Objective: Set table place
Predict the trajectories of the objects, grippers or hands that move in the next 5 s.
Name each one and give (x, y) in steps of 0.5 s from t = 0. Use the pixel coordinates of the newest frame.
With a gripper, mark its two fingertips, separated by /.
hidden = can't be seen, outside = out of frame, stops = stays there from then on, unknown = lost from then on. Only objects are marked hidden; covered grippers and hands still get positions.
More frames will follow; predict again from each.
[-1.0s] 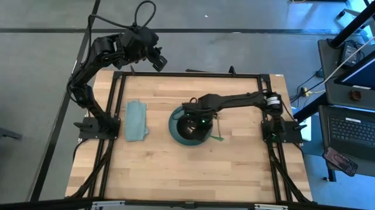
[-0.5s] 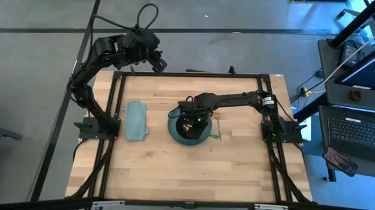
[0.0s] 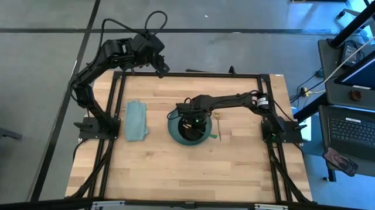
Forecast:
robot's left gripper: (159, 53)/(163, 57) (159, 53)/(163, 57) (159, 52)/(163, 57) (130, 50)/(135, 54) (71, 45)/(77, 50) (39, 69)/(41, 73) (102, 80)/(103, 84) (137, 92)/(137, 95) (146, 96)/(146, 99) (148, 100)/(149, 103) (148, 101)/(149, 103)
robot's right gripper: (199, 133)/(199, 132) (196, 133)/(198, 131) (187, 123)/(189, 121) (208, 105)/(209, 102) (253, 95)/(253, 92) (278, 91)/(278, 87) (242, 108)/(241, 105) (243, 113)/(241, 111) (241, 116)/(239, 114) (237, 116)/(236, 114) (235, 118)/(234, 116)

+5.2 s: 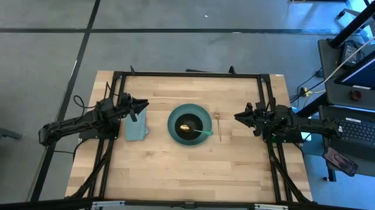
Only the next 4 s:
robot's left gripper: (148, 101)/(149, 103) (151, 109)/(151, 112) (151, 113)/(151, 116) stops

